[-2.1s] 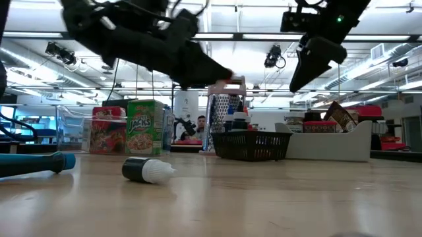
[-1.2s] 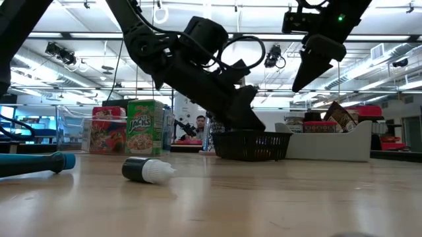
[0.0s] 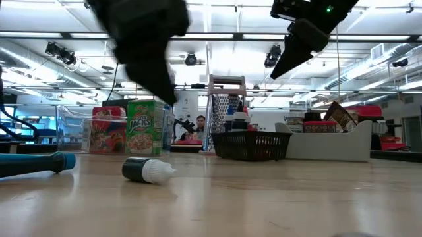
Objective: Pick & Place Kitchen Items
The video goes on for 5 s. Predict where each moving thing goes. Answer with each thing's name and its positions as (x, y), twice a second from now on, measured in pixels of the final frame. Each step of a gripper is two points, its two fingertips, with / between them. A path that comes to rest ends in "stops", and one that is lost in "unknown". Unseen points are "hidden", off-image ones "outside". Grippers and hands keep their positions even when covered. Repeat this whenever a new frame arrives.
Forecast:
teal and black utensil: (28, 165) (28, 165) (27, 164) (84, 148) (184, 116) (256, 90) (253, 106) (248, 115) hidden hidden hidden
robot's left gripper: (173, 110)/(177, 106) (53, 144)/(58, 138) (13, 184)/(17, 186) (35, 184)/(37, 186) (191, 129)/(195, 129) (258, 94)/(261, 92) (253, 116)/(255, 116) (247, 120)/(252, 121) (228, 80)/(232, 76) outside outside
robot's right gripper: (271, 78)/(272, 76) (266, 73)/(266, 71) (259, 67)/(258, 64) (256, 65)/(254, 63) (275, 75)/(270, 76) (318, 111)/(313, 113) (315, 115)/(313, 118) (292, 98)/(289, 103) (264, 71)/(260, 77) (228, 41)/(225, 47) (188, 68)/(186, 79)

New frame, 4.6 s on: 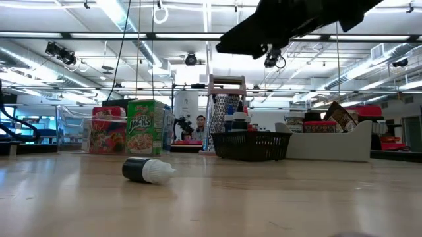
dark dropper bottle with white cap: (148, 170) (148, 170) (148, 170) (156, 167) (158, 169) (233, 118) (272, 123) hidden hidden hidden hidden
robot's right gripper: (221, 42)/(218, 49) (178, 86)/(180, 94) (141, 134)/(149, 136) (166, 191)/(166, 178) (166, 188)/(164, 180) (226, 124)/(225, 120) (270, 127)/(271, 124) (255, 127)/(259, 123) (254, 112)/(256, 112) (286, 15)/(262, 35) outside/(334, 66)

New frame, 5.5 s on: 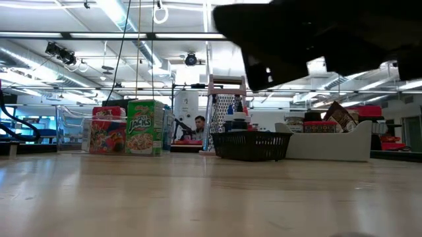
red and black utensil: hidden hidden hidden (330, 234) (333, 230) (251, 72) (276, 88) (260, 115) (258, 120) (255, 126) (253, 130)
robot's right gripper: outside/(226, 22) outside/(285, 51) outside/(305, 189) outside outside (263, 82)/(257, 80) (282, 85)/(283, 83) (256, 108)/(258, 107) (251, 111)/(254, 111) (249, 111)/(252, 112) (246, 88)/(250, 92)

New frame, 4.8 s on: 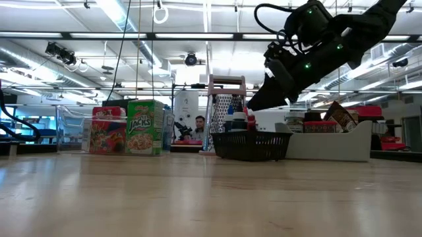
robot's left gripper: outside outside outside outside (109, 21)/(101, 8) (102, 32)/(93, 20) (105, 43)/(97, 31) stops
robot's right gripper: (247, 107)/(251, 110) (280, 31)/(276, 42) outside outside outside/(354, 2) outside/(359, 11) (377, 18)/(356, 31) (377, 20)/(356, 33) (381, 55)/(360, 64) stops

